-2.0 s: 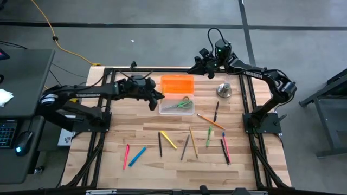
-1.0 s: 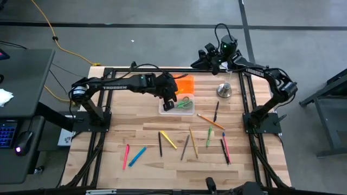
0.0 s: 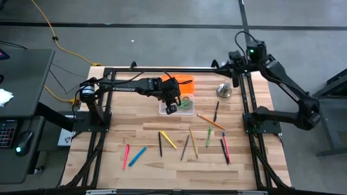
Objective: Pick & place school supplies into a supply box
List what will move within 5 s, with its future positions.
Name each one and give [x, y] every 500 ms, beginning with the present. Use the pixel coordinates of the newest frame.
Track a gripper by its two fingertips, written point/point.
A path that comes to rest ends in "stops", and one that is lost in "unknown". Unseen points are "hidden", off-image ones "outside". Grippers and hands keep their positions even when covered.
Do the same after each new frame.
robot's left gripper: [176, 100]/[176, 101] [175, 103]/[175, 104] [175, 102]/[175, 103] [174, 101]/[174, 102] [174, 102]/[175, 103] [174, 102]/[175, 104] [174, 102]/[175, 104] [174, 101]/[175, 105] [175, 97]/[175, 102] [169, 91]/[170, 96] [157, 93]/[158, 98]
robot's right gripper: [214, 72]/[214, 72] [223, 78]/[223, 78] [222, 83]/[222, 83] stops

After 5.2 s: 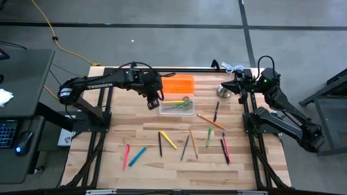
robot's left gripper: [156, 93]/[157, 98] [153, 93]/[155, 98] [150, 101]/[153, 106] [150, 110]/[152, 114] [150, 114]/[152, 118] [149, 116]/[151, 120] [149, 117]/[150, 121] [143, 112]/[143, 117] [139, 112]/[139, 117] stops
robot's right gripper: [221, 84]/[221, 84] [220, 86]/[220, 86] [220, 89]/[220, 88] [216, 96]/[216, 96] [212, 103]/[212, 102] [210, 104]/[210, 104] [211, 104]/[211, 104] [213, 104]/[213, 104] [214, 106]/[216, 106] [213, 112]/[215, 111] [216, 111]/[219, 110]

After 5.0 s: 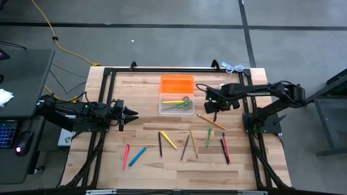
black pen: [216, 111] [216, 111] [216, 111] [216, 111] [216, 111] [217, 111] [218, 112] [213, 107] [204, 99] [198, 96] [201, 102]
robot's right gripper: [216, 111]/[219, 110] [215, 111]/[218, 111] [215, 109]/[219, 108] [216, 111]/[219, 111] [214, 111]/[218, 111] [215, 111]/[218, 111] [217, 110]/[217, 110] [213, 106]/[214, 106] [201, 97]/[201, 97] [196, 95]/[196, 95] [201, 103]/[200, 102]

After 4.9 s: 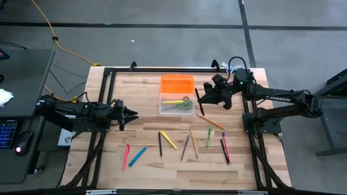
black pen: [200, 102] [206, 105] [206, 106] [194, 103] [183, 100] [176, 97] [175, 99] [177, 103] [178, 107] [178, 107] [178, 111]
robot's right gripper: [199, 102]/[199, 101] [209, 105]/[209, 105] [207, 103]/[207, 103] [189, 96]/[189, 96] [181, 99]/[181, 99] [173, 96]/[173, 96] [173, 99]/[173, 99] [175, 104]/[175, 103] [177, 107]/[177, 107] stops

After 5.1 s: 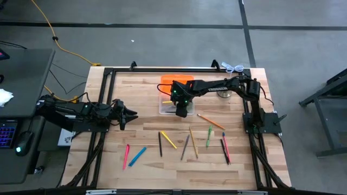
robot's left gripper: [137, 113]/[138, 117] [137, 113]/[138, 117] [137, 115]/[138, 118] [137, 115]/[138, 119] [136, 117]/[137, 121] stops
robot's right gripper: [177, 109]/[177, 106] [177, 106]/[178, 103] [188, 110]/[189, 106] [191, 118]/[192, 114] [194, 124]/[195, 120] [195, 133]/[196, 129] [193, 139]/[196, 135] [189, 136]/[193, 133] [192, 139]/[195, 137] [191, 138]/[195, 136] [194, 137]/[195, 136]

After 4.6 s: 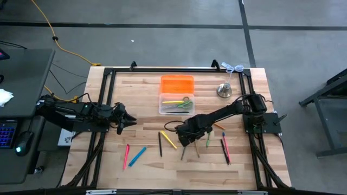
yellow pencil: [195, 142] [197, 141] [197, 141] [196, 139] [191, 135] [183, 128] [174, 121] [171, 117] [169, 115] [168, 113] [172, 118]
robot's right gripper: [192, 138]/[195, 136] [195, 137]/[195, 137] [195, 136]/[195, 136] [193, 135]/[193, 135] [190, 133]/[190, 133] [182, 121]/[182, 121] [172, 118]/[172, 118] [165, 112]/[165, 112] [162, 104]/[162, 104] [167, 106]/[167, 106] [174, 116]/[174, 116]

